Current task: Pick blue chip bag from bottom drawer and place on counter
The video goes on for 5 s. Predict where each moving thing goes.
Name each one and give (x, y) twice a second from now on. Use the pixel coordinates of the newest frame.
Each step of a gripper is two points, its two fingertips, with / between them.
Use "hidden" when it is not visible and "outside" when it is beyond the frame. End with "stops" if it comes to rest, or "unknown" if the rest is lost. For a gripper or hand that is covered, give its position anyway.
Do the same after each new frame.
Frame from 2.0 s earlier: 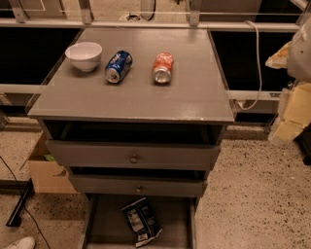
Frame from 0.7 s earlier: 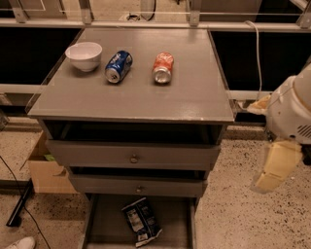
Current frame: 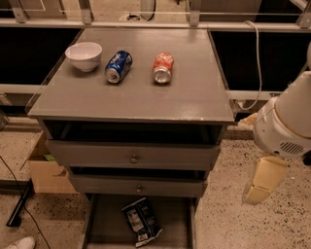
robot gripper with yellow fingers: (245, 201)/(238, 124) (233, 215)/(231, 139) (219, 221)/(227, 151) (217, 226)/(226, 156) (211, 240)/(222, 172) (203, 241)/(215, 178) (198, 239)/(210, 179) (194, 246)/(207, 190) (185, 247)/(194, 207) (186, 247)/(195, 207) (181, 247)/(191, 208)

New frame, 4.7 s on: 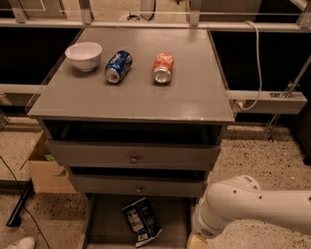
robot gripper with yellow fingers: (186, 247)/(195, 207) (179, 247)/(189, 209) (173, 247)/(184, 210) (168, 247)/(179, 212) (162, 247)/(174, 214) (160, 247)/(172, 214) (155, 247)/(165, 214) (152, 247)/(162, 217) (151, 247)/(161, 216) (149, 247)/(160, 215) (147, 247)/(158, 214)

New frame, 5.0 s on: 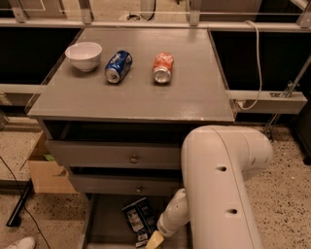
robot gripper with yellow fingers: (147, 247)/(158, 214) (141, 247)/(154, 214) (138, 246)/(153, 214) (137, 245)/(152, 214) (134, 244)/(151, 214) (131, 242)/(149, 214) (129, 240)/(148, 212) (129, 240)/(147, 212) (133, 238)/(147, 216) (140, 234)/(147, 222) (143, 232)/(147, 225)

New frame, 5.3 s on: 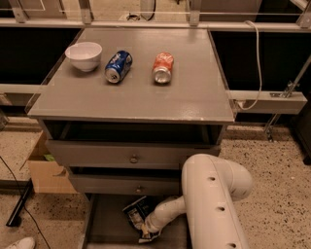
blue chip bag: (143, 219) (140, 222) (142, 222) (147, 221) (151, 219) (157, 223) (167, 228) (170, 227) (179, 225) (196, 227) (202, 227)
robot gripper with yellow fingers: (144, 232)/(147, 226) (143, 234)/(147, 228) (146, 234)/(150, 228) (151, 232)/(155, 226) (155, 230)/(159, 224) (161, 235)/(165, 229) (171, 241)/(174, 235) (173, 241)/(177, 235) (181, 240)/(186, 234) (198, 244)/(205, 239) (204, 244)/(211, 240)

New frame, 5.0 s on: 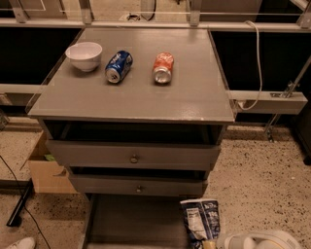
blue chip bag: (202, 227) (203, 225) (208, 220) (212, 215) (217, 207) (219, 188) (214, 165) (224, 155) (234, 145) (224, 110) (222, 95)
robot gripper with yellow fingers: (204, 244)/(211, 240) (205, 243)/(214, 239) (209, 240)/(224, 235) (212, 238)/(230, 232) (217, 231)/(237, 224) (219, 213)/(240, 207) (214, 193)/(236, 185) (222, 183)/(246, 176) (231, 174)/(256, 166) (224, 139)/(246, 129) (222, 124)/(243, 114)

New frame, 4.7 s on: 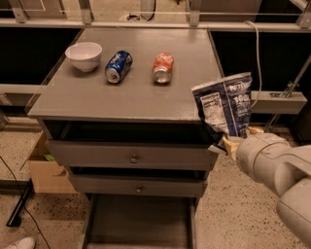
blue chip bag: (224, 110) (221, 87) (218, 72) (212, 66) (197, 71) (185, 69) (178, 73) (173, 78) (173, 77) (168, 71) (167, 71)
robot gripper with yellow fingers: (224, 139)/(246, 129) (221, 116)/(242, 106) (219, 101)/(239, 89) (215, 94)/(232, 82) (202, 97)/(219, 86) (192, 92)/(208, 83) (187, 95)/(203, 83) (184, 98)/(200, 84) (184, 97)/(200, 83) (179, 90)/(194, 77) (178, 90)/(193, 77)

